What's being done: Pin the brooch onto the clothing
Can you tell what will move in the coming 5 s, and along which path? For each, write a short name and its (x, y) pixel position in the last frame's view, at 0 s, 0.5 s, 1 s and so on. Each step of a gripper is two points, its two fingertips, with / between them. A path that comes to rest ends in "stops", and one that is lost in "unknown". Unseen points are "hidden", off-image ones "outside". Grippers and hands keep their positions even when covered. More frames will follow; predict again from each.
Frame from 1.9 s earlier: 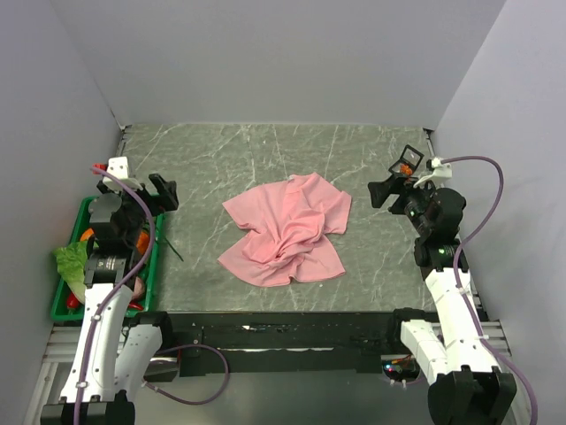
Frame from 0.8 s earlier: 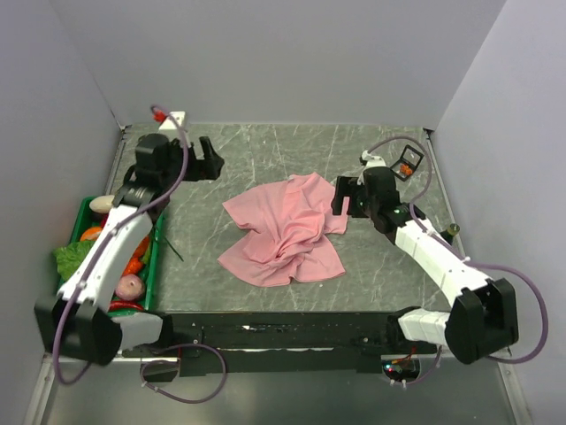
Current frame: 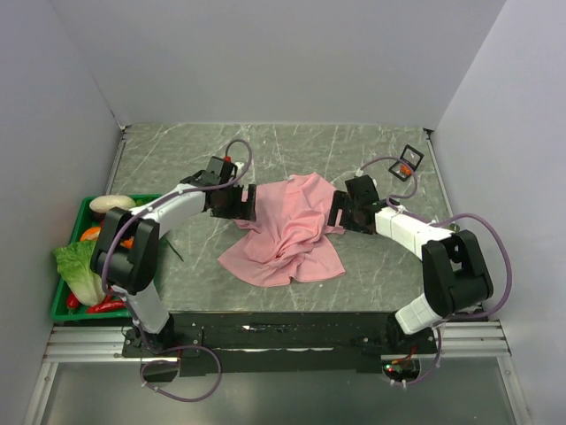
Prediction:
robot's left gripper: (230, 217)/(254, 219) (234, 223)/(253, 227) (239, 224)/(253, 227) (250, 228)/(252, 228) (243, 218)/(243, 218) (204, 196)/(204, 196) (191, 193)/(193, 193) (180, 189)/(210, 189) (194, 237)/(223, 233) (194, 247)/(220, 242) (197, 255)/(219, 251)
robot's right gripper: (332, 223)/(356, 228) (335, 226)/(354, 230) (335, 226)/(351, 231) (338, 230)/(347, 232) (341, 230)/(341, 230) (366, 220)/(366, 220) (376, 223)/(376, 223) (357, 218)/(375, 222) (335, 256)/(349, 257) (328, 274)/(341, 274) (330, 274)/(344, 275)

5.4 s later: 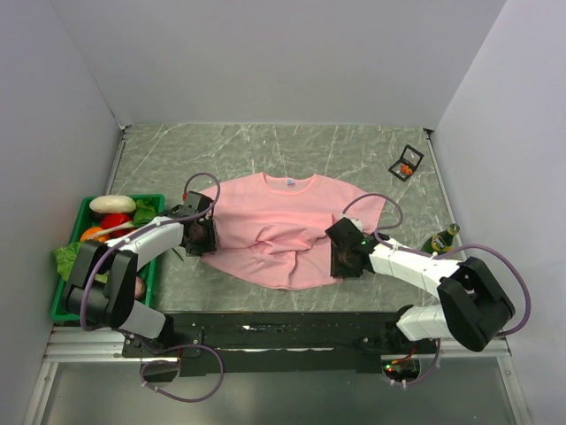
pink t-shirt: (282, 226) (283, 227) (284, 229) (283, 233) (281, 239) (280, 245) (279, 245) (278, 240) (275, 230) (272, 223) (272, 222)
robot's left gripper: (201, 254)/(213, 252) (211, 254)/(211, 254) (213, 236)/(213, 236) (210, 251)/(210, 251) (205, 223)/(232, 215) (247, 203)/(271, 197) (253, 207)/(276, 202) (252, 197)/(274, 190) (248, 183)/(268, 175) (241, 175)/(264, 169) (277, 163)/(305, 168)
robot's right gripper: (334, 274)/(343, 275) (341, 275)/(341, 275) (348, 268)/(348, 268) (358, 284)/(358, 284) (335, 247)/(358, 249) (314, 204)/(335, 206) (309, 210)/(327, 212) (304, 204)/(321, 207) (300, 185)/(316, 190) (300, 175)/(317, 179) (338, 169)/(351, 173)

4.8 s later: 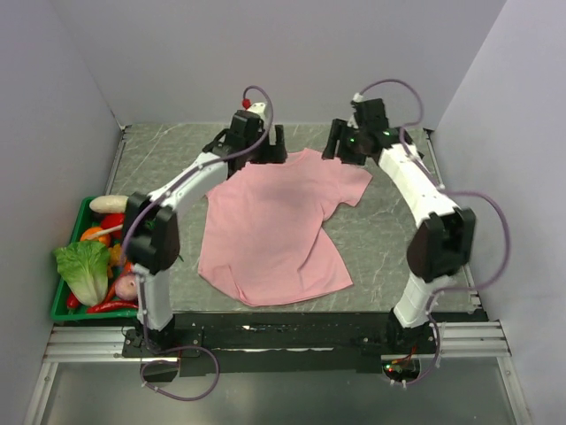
robot's left gripper: (258, 155)/(285, 156) (317, 225)/(342, 238) (340, 269)/(358, 282) (341, 271)/(356, 282) (347, 279)/(357, 286) (353, 286)/(354, 287) (350, 302)/(352, 304) (340, 260)/(364, 280) (258, 241)/(285, 246) (227, 255)/(253, 254) (215, 258)/(234, 255)
robot's right gripper: (323, 157)/(341, 161) (350, 211)/(361, 215) (358, 212)/(369, 216) (358, 210)/(369, 214) (358, 210)/(369, 214) (359, 209)/(370, 214) (358, 211)/(370, 216) (356, 201)/(370, 208) (353, 203)/(366, 209) stops

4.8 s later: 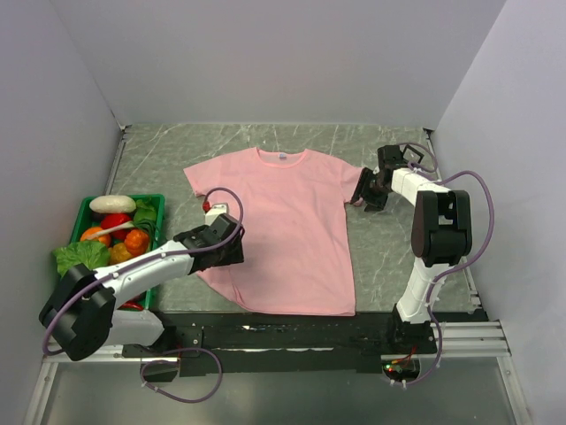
robot's left gripper: (215, 257)/(237, 254) (215, 262)/(229, 260) (216, 264)/(225, 263) (218, 266)/(221, 266) (215, 264)/(217, 264) (210, 268)/(212, 267) (196, 281)/(203, 276) (193, 268)/(211, 259) (204, 207)/(234, 199) (192, 161)/(218, 150) (212, 183)/(235, 174)
robot's right gripper: (352, 202)/(365, 209) (352, 202)/(365, 209) (352, 203)/(365, 209) (352, 203)/(365, 209) (351, 203)/(365, 210) (351, 202)/(364, 208) (350, 202)/(363, 208) (350, 202)/(363, 208) (358, 193)/(374, 198) (363, 185)/(379, 191) (366, 188)/(383, 194)

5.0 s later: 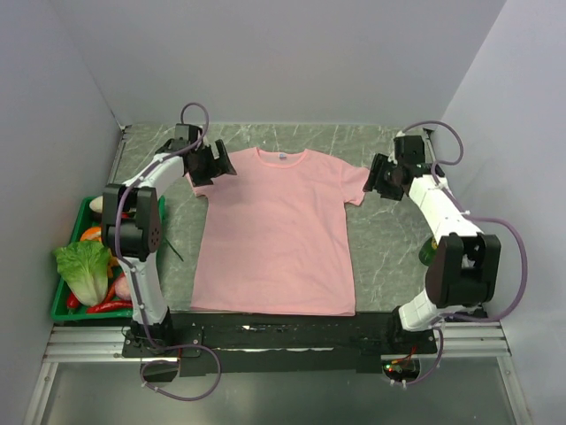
small orange brooch: hidden (406, 169) (406, 169) (406, 169) (406, 169) (406, 169) (405, 169) (405, 169) (403, 170) (407, 166) (377, 166)
robot's left gripper: (212, 182)/(235, 173) (218, 171)/(244, 168) (225, 170)/(251, 169) (227, 171)/(253, 170) stops
robot's right gripper: (365, 189)/(382, 194) (389, 166)/(404, 173) (401, 161)/(417, 170) (399, 167)/(415, 175) (398, 170)/(414, 179) (398, 167)/(413, 176) (398, 168)/(412, 177) (401, 170)/(409, 174) (400, 171)/(408, 175) (405, 166)/(413, 170) (377, 167)/(385, 170)

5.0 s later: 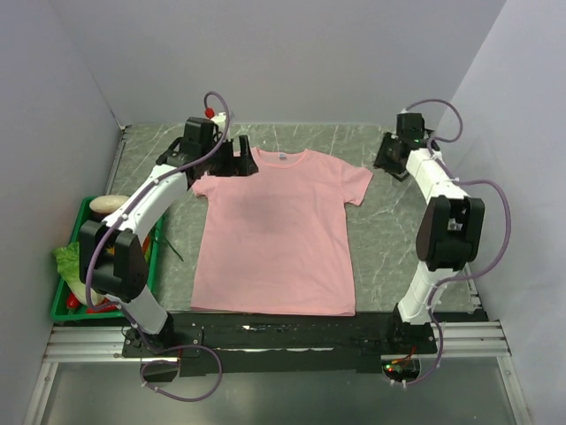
small orange brooch: (377, 166) (329, 181) (299, 202) (283, 221) (280, 229) (277, 233) (276, 234) (278, 235) (283, 234) (289, 225) (296, 218)
robot's left gripper: (231, 169)/(257, 169) (240, 160)/(263, 171) (267, 190)/(278, 220) (273, 204)/(278, 237) (275, 216)/(277, 244) (279, 218)/(280, 240) (276, 225)/(277, 245) (278, 232)/(278, 238) (281, 235)/(281, 236) (288, 227)/(288, 227) (292, 221)/(293, 221)
robot's right gripper: (376, 167)/(385, 170) (328, 186)/(336, 187) (300, 209)/(305, 208) (288, 227)/(290, 226) (283, 235)/(285, 235) (280, 238)/(281, 239) (280, 239)/(281, 239) (280, 240)/(281, 240) (283, 239)/(284, 241) (289, 227)/(291, 229) (300, 219)/(306, 216)

